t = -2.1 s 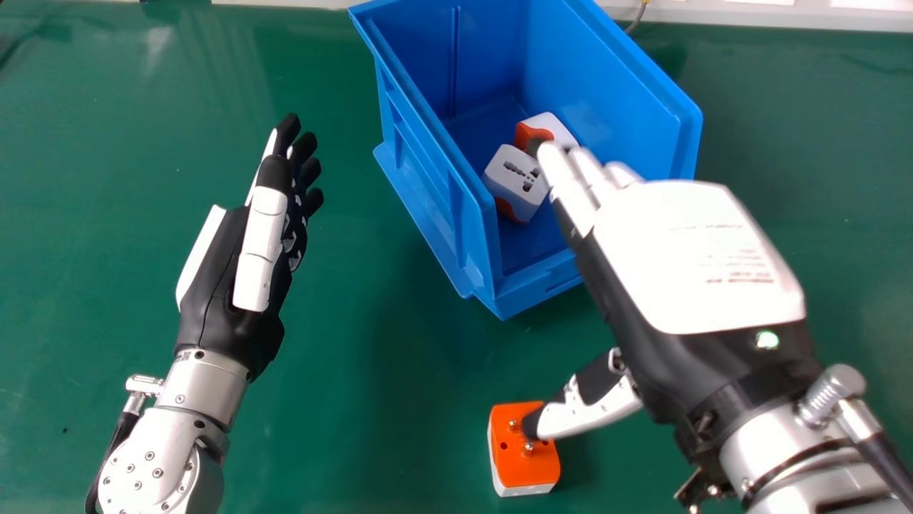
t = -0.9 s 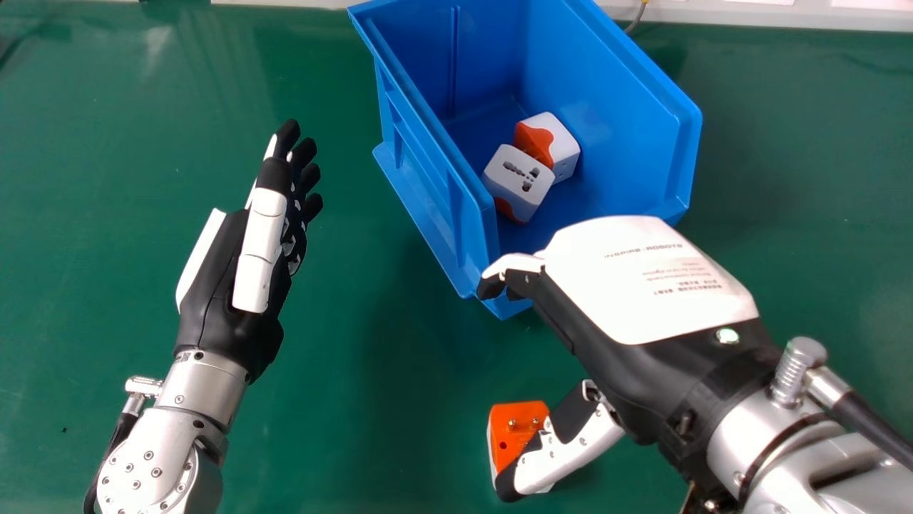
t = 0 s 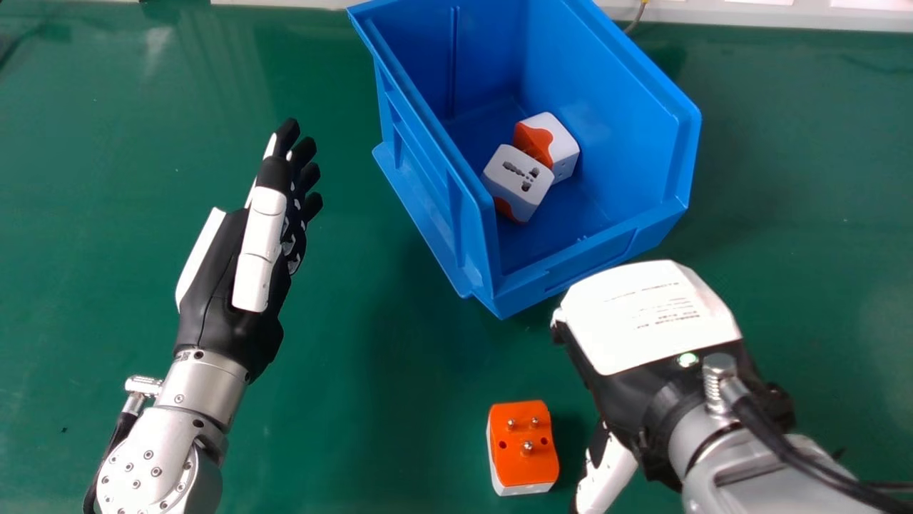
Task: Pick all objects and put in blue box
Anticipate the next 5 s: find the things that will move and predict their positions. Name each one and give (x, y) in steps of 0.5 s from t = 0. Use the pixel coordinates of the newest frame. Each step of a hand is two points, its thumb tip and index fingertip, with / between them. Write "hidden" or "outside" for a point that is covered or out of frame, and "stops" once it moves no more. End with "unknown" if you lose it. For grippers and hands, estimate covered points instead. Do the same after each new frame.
orange and white plug adapter: (522, 448) (522, 448) (522, 448) (522, 448) (522, 448) (522, 448) (522, 448) hidden hidden (538, 464) (538, 464)
left robot hand: (275, 160)/(290, 121) (275, 161)/(291, 123) (275, 162)/(291, 124) (275, 162)/(291, 125) (277, 164)/(292, 128) (283, 169)/(297, 139) (287, 170)/(298, 141) (287, 170)/(295, 141) (284, 169)/(292, 139) (280, 162)/(286, 131) (278, 151)/(285, 116)
right robot hand: (576, 513)/(558, 337) (562, 501)/(552, 326) (547, 492)/(543, 321) (532, 484)/(535, 317) (519, 476)/(526, 314) (512, 475)/(520, 315) (507, 485)/(505, 331) (501, 513)/(456, 401) (520, 513)/(469, 419) (532, 511)/(494, 403) (489, 502)/(443, 374)

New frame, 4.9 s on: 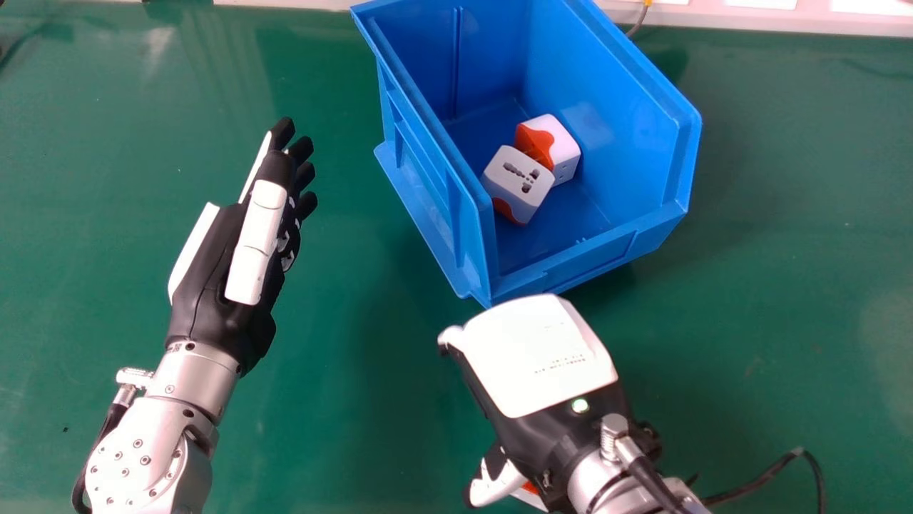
left robot hand: (278, 154)/(285, 120) (277, 143)/(284, 106) (274, 144)/(281, 107) (272, 145)/(281, 105) (268, 150)/(280, 110) (267, 150)/(280, 110) (267, 151)/(280, 111) (267, 152)/(280, 111) (265, 153)/(280, 112) stops
right robot hand: (469, 498)/(444, 351) (549, 513)/(441, 451) (558, 513)/(453, 473) (581, 513)/(490, 414) (578, 513)/(488, 377) (568, 513)/(479, 391) (559, 513)/(470, 400) (556, 513)/(467, 404) (551, 513)/(468, 408) (545, 513)/(472, 421) (540, 513)/(481, 430)

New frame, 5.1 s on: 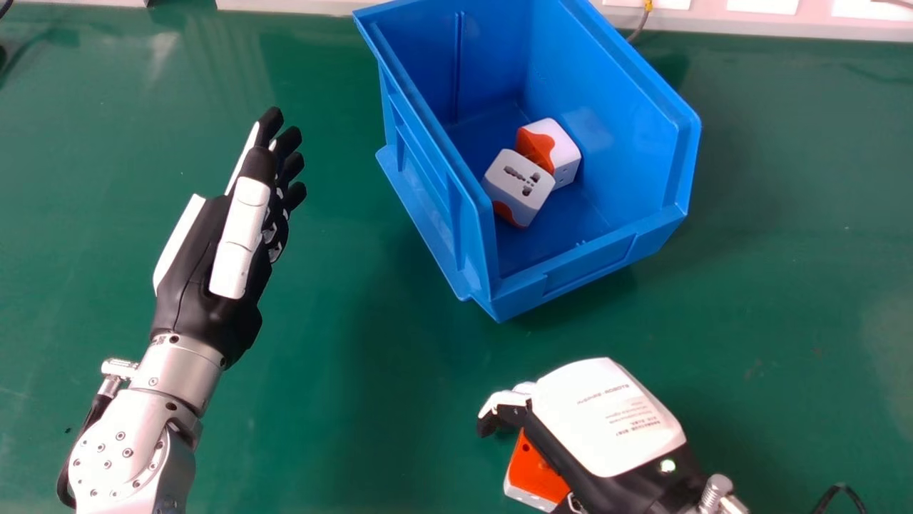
orange and white plug adapter: (541, 467) (545, 475) (546, 477) (548, 479) (572, 458) (606, 420) (641, 390) (674, 366) (673, 287) (649, 218) (618, 186)
right robot hand: (539, 513)/(482, 431) (539, 513)/(486, 440) (539, 513)/(488, 448) (539, 513)/(491, 454) (546, 497)/(519, 426) (558, 470)/(558, 376) (582, 425)/(595, 338) (609, 400)/(629, 312) (606, 331)/(621, 238) (585, 267)/(592, 172) (567, 237)/(561, 149)

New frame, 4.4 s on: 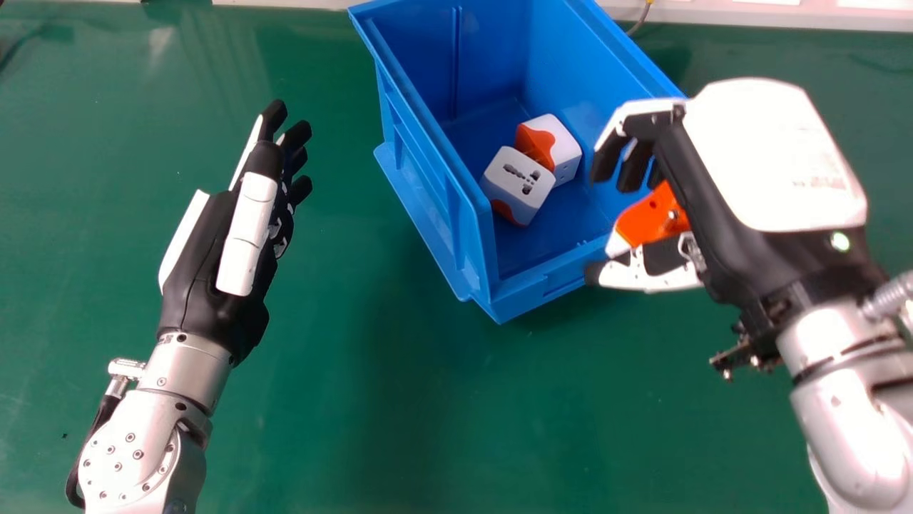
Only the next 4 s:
orange and white plug adapter: (655, 224) (624, 192) (594, 160) (577, 160) (568, 182) (560, 201) stops
white plug adapter with orange base: (516, 183) (516, 183) (516, 183) (511, 187) (503, 193) (497, 200) (499, 207) stops
right robot hand: (589, 273)/(598, 177) (571, 243)/(567, 154) (552, 213)/(536, 131) (556, 194)/(531, 103) (574, 181)/(543, 73) (583, 171)/(561, 42) (559, 172)/(596, 12) (553, 199)/(712, 24) (559, 309)/(744, 142)

